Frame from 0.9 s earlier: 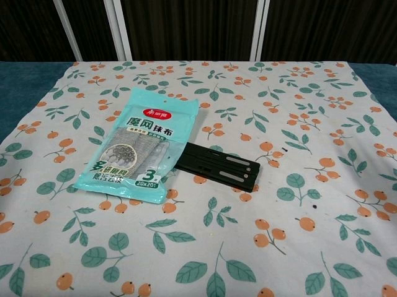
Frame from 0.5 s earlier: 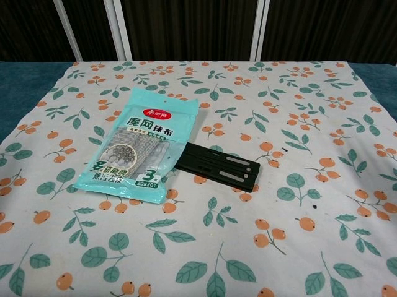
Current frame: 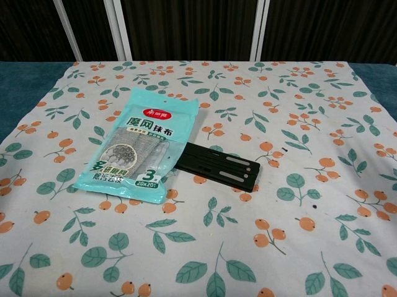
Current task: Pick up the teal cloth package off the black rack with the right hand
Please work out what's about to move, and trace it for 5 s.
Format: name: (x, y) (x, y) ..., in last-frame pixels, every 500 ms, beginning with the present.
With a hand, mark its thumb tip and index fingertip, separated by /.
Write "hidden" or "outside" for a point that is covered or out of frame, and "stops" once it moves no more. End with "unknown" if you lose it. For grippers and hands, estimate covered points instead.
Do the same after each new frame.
teal cloth package: (141, 146) (141, 146) (141, 146) (141, 146) (141, 146) (141, 146) (138, 144) (139, 148) (142, 150) (146, 139) (189, 81)
right robot hand: outside (391, 174)/(359, 87) (297, 145)/(252, 71) (226, 148)/(176, 90) (181, 164)/(133, 121) (169, 171)/(112, 127) (162, 174)/(104, 133) (159, 180)/(112, 145) (154, 180)/(126, 159) (152, 165)/(134, 148) (167, 108)/(151, 85)

